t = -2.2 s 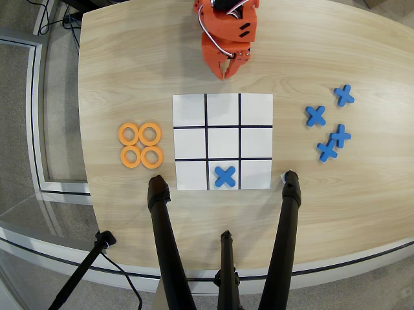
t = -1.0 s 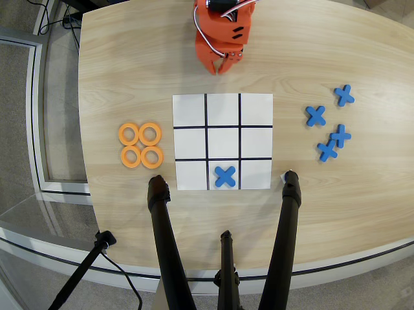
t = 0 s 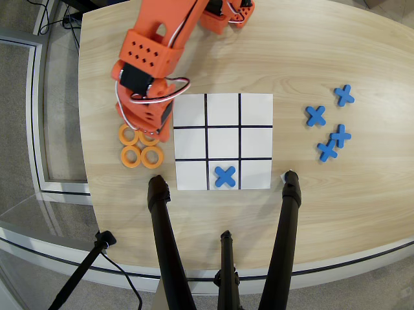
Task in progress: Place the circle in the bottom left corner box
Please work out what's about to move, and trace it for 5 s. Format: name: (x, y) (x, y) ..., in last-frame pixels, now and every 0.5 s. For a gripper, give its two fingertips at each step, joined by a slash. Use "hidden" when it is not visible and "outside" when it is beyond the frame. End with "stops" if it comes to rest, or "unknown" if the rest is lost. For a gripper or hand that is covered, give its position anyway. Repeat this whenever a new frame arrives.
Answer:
orange ring: (150, 134) (150, 134) (150, 134) (150, 134) (150, 134) (149, 129) (147, 117) (137, 99) (145, 90) (182, 100) (256, 100)
gripper: (145, 130)/(163, 140) (150, 134)/(167, 143) (153, 134)/(170, 144) (155, 134)/(171, 143) (152, 134)/(168, 143) (152, 125)/(169, 134) (153, 108)/(170, 116) (144, 88)/(162, 94) (144, 78)/(147, 79) (198, 102)/(201, 103) (264, 99)/(267, 99)

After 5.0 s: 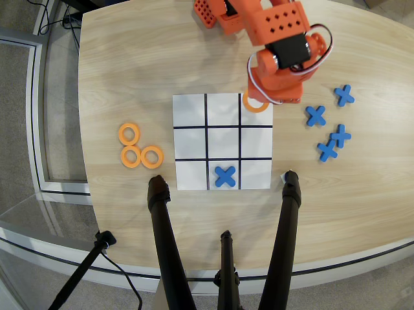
gripper: (264, 99)/(267, 99) (263, 101)/(266, 101) (265, 105)/(267, 105) (263, 104)/(274, 105) (268, 119)/(287, 119) (229, 82)/(245, 81) (220, 75)/(220, 75) (164, 38)/(164, 38) (160, 12)/(160, 12) stops

